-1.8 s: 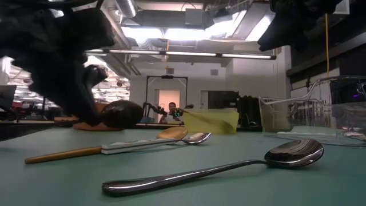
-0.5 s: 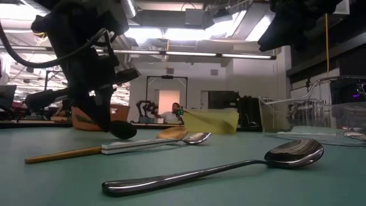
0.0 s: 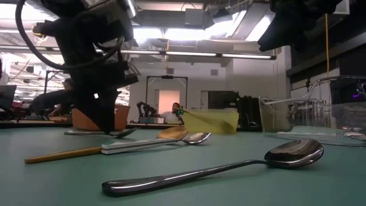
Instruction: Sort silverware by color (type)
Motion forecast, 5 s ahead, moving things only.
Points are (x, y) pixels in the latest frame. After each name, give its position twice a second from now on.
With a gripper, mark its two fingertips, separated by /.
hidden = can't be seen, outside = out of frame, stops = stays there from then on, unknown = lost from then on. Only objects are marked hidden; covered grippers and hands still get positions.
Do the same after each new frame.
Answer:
dark metal spoon: (103, 133) (105, 134) (105, 134) (105, 134) (105, 134) (105, 134) (105, 134) (105, 134) (105, 134) (107, 134) (112, 134)
robot's left gripper: (113, 131)/(110, 133) (113, 132)/(108, 134) (114, 113)/(112, 114) (109, 111)/(114, 108) (110, 116)/(116, 113) (109, 130)/(116, 128) (108, 130)/(114, 128) (103, 132)/(110, 130) (101, 132)/(108, 131) (103, 139)/(110, 138) (104, 140)/(110, 139)

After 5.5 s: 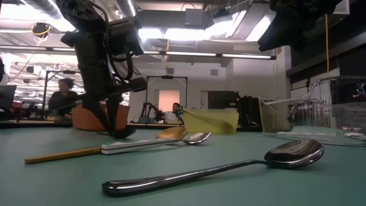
dark metal spoon: (118, 133) (107, 134) (96, 134) (84, 134) (83, 134) (91, 134) (128, 122) (173, 98) (160, 84) (132, 72) (111, 80)
robot's left gripper: (107, 139)/(107, 139) (97, 141)/(97, 141) (82, 141)/(83, 141) (86, 142)/(92, 141) (88, 142)/(91, 141) (91, 142)/(91, 142) (142, 125)/(142, 125) (177, 91)/(177, 91) (165, 82)/(165, 82) (132, 61)/(132, 61) (109, 71)/(109, 71)

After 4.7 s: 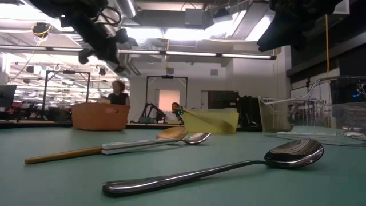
dark metal spoon: (119, 69) (105, 87) hidden hidden hidden hidden hidden hidden hidden hidden hidden
robot's left gripper: (120, 61)/(120, 61) (107, 77)/(107, 77) (98, 98)/(98, 98) (92, 107)/(92, 107) (89, 109)/(91, 108) (90, 109)/(92, 108) (96, 105)/(98, 103) (114, 88)/(114, 87) (135, 80)/(136, 79) (140, 68)/(141, 68) (137, 62)/(137, 61)
robot's right gripper: (258, 45)/(259, 50) (258, 45)/(259, 50) (258, 45)/(259, 50) (258, 45)/(259, 50) (258, 45)/(259, 50) (258, 45)/(259, 50) (258, 45)/(259, 50) (258, 45)/(259, 50) (254, 38)/(255, 43) (237, 34)/(236, 42) (264, 7)/(256, 23)

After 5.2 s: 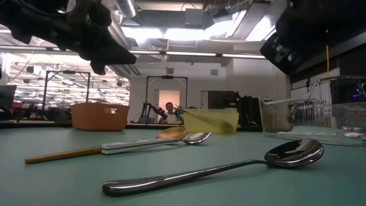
shiny silver spoon: (220, 168) (220, 168) (220, 168) (220, 168) (221, 168) (223, 169) (224, 169) (216, 153) (191, 117) (165, 87) (157, 67)
robot's left gripper: (136, 60)/(136, 60) (134, 58)/(134, 57) (134, 58)/(134, 58) (134, 58)/(134, 58) (134, 58)/(134, 58) (134, 59)/(134, 58) (134, 59)/(134, 58) (134, 59)/(134, 58) (138, 52)/(138, 52) (131, 22)/(131, 21) (119, 4)/(119, 2)
robot's right gripper: (293, 22)/(279, 39) (262, 23)/(246, 40) (265, 87)/(247, 94) (266, 131)/(248, 131) (262, 165)/(245, 161) (270, 176)/(254, 171) (261, 174)/(260, 173) (254, 161)/(254, 161) (205, 115)/(205, 115) (171, 91)/(171, 91) (152, 62)/(152, 62)

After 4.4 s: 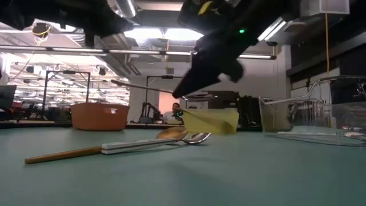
shiny silver spoon: (167, 92) (158, 71) (150, 50) (149, 50) (149, 49) (148, 50) (147, 52) (147, 52) (146, 56) (145, 57) (137, 60)
robot's left gripper: (134, 29)/(135, 28) (119, 3)/(120, 2) (120, 20)/(122, 15) (127, 37)/(129, 31) (133, 39)/(136, 33) (134, 35)/(137, 29) (134, 38)/(137, 32) (135, 37)/(136, 34) (135, 36)/(135, 36) (135, 37)/(135, 37) (128, 37)/(128, 37)
robot's right gripper: (176, 96)/(176, 96) (153, 65)/(153, 65) (149, 49)/(149, 49) (147, 41)/(147, 41) (147, 42)/(147, 42) (148, 47)/(148, 47) (146, 50)/(146, 50) (146, 50)/(146, 50) (146, 50)/(146, 50) (141, 48)/(143, 49) (143, 69)/(144, 72)

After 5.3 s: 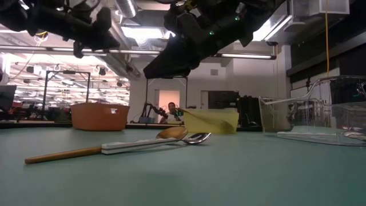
shiny silver spoon: (127, 63) (113, 87) (105, 102) (104, 108) (103, 111) (103, 111) hidden hidden hidden hidden hidden
robot's left gripper: (120, 43)/(120, 43) (109, 66)/(109, 66) (103, 84)/(104, 84) (102, 95)/(102, 95) (102, 96)/(102, 95) (100, 97)/(103, 95) (99, 98)/(103, 96) (96, 102)/(100, 101) (96, 102)/(99, 101) (86, 107)/(91, 106) (90, 94)/(94, 92)

